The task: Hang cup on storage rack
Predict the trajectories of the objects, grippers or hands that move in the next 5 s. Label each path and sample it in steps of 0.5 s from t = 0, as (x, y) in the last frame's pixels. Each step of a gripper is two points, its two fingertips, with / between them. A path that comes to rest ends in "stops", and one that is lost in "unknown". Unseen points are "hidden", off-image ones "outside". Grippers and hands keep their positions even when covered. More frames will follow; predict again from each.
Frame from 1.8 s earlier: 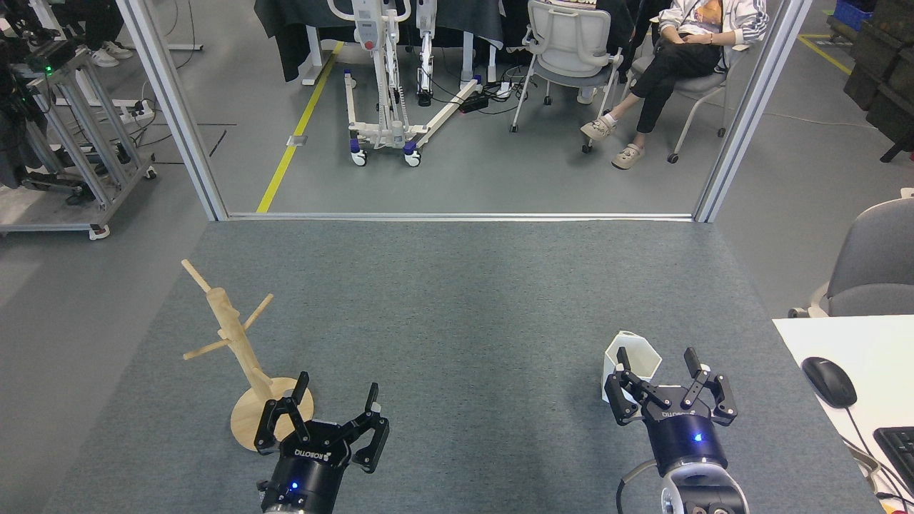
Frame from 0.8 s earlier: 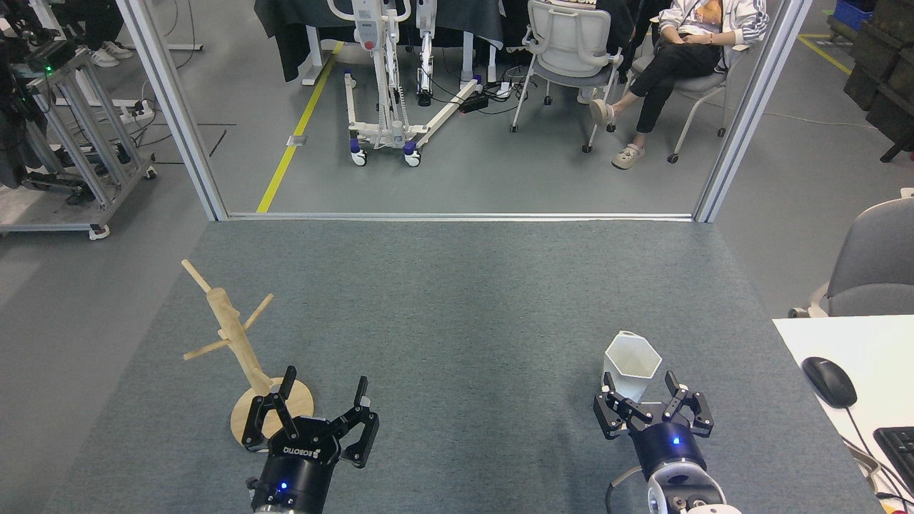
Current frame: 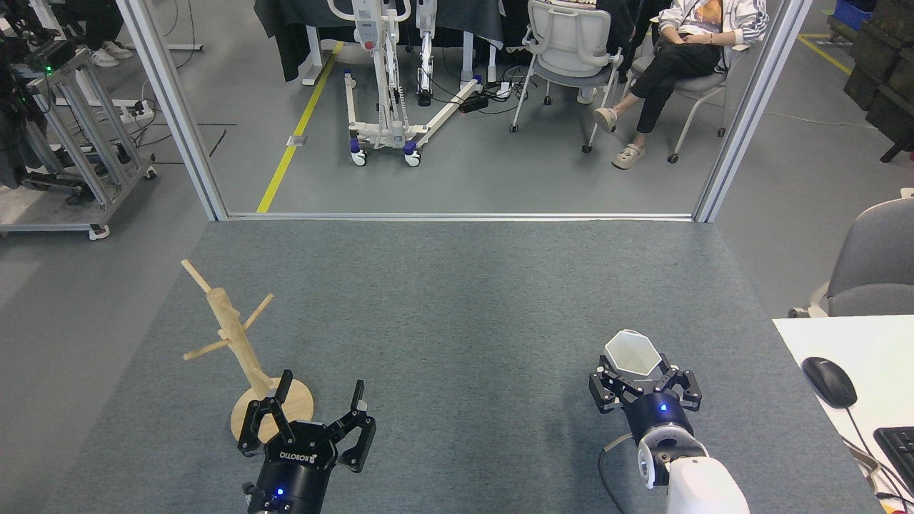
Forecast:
white hexagonal cup: (630, 364) (627, 363) (615, 335) (563, 320) (503, 296) (483, 295) (482, 295) (482, 285) (474, 289) (467, 287) (463, 288)
robot's left gripper: (282, 367)/(349, 374) (281, 370)/(348, 378) (284, 367)/(351, 376) (294, 360)/(361, 373) (362, 388)/(419, 409) (391, 378)/(451, 388) (407, 359)/(464, 370) (413, 315)/(469, 327) (418, 302)/(473, 314) (424, 310)/(478, 323) (425, 301)/(479, 315)
robot's right gripper: (657, 361)/(604, 364) (630, 352)/(613, 353) (613, 317)/(607, 319) (563, 313)/(558, 315) (495, 281)/(490, 283) (477, 287)/(471, 288) (480, 282)/(474, 283) (480, 273)/(474, 274) (474, 275)/(466, 277) (466, 275)/(458, 276) (464, 276)/(456, 277)

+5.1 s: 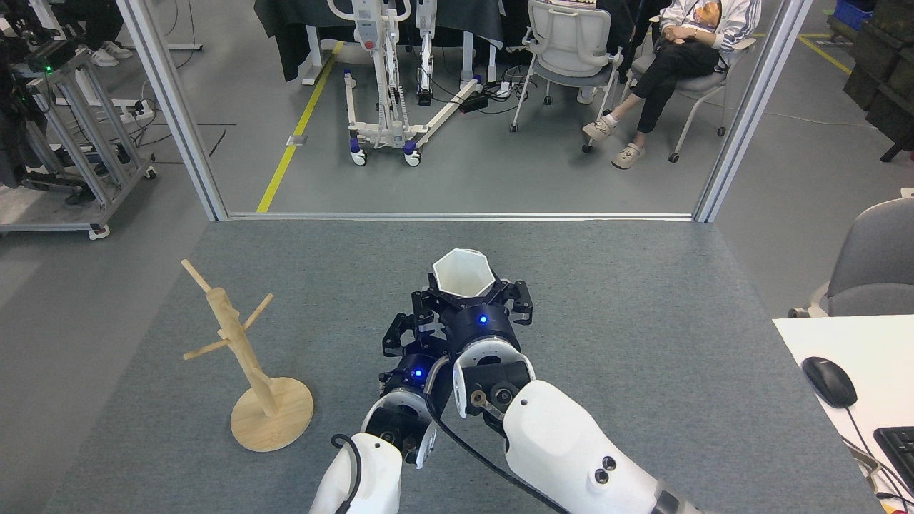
white hexagonal cup: (463, 288) (456, 291) (456, 291) (457, 282) (459, 286) (459, 308) (408, 359) (301, 407) (217, 430) (169, 428) (177, 401)
robot's left gripper: (425, 297)/(479, 310) (440, 288)/(464, 294) (448, 289)/(454, 290) (457, 285)/(457, 285) (460, 291)/(460, 291) (459, 305)/(459, 305) (414, 351)/(414, 351) (300, 395)/(300, 395) (208, 419)/(208, 419) (143, 427)/(143, 427) (162, 389)/(162, 389)
robot's right gripper: (463, 276)/(455, 277) (458, 279)/(448, 281) (485, 282)/(423, 289) (482, 269)/(419, 276) (483, 199)/(415, 207) (641, 212)/(581, 214) (730, 352)/(673, 350) (711, 388)/(654, 387) (707, 394)/(650, 395) stops

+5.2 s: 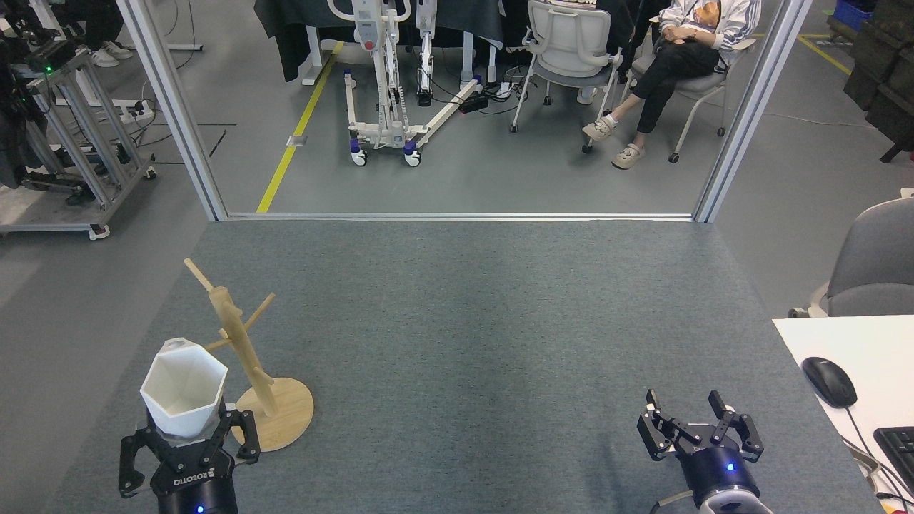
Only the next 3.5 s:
white hexagonal cup: (184, 391) (198, 383) (202, 383) (202, 388) (217, 388) stops
robot's left gripper: (168, 384)/(168, 384) (181, 377)/(181, 377) (146, 391)/(221, 375) (145, 403)/(221, 387) (150, 437)/(225, 421) (275, 475)/(341, 480) (404, 375)/(467, 394) (376, 316)/(440, 319)
robot's right gripper: (708, 396)/(651, 397) (709, 396)/(652, 397) (707, 397)/(650, 398) (707, 397)/(650, 397) (711, 359)/(651, 360) (724, 347)/(662, 350) (755, 342)/(690, 342) (739, 360)/(676, 358)

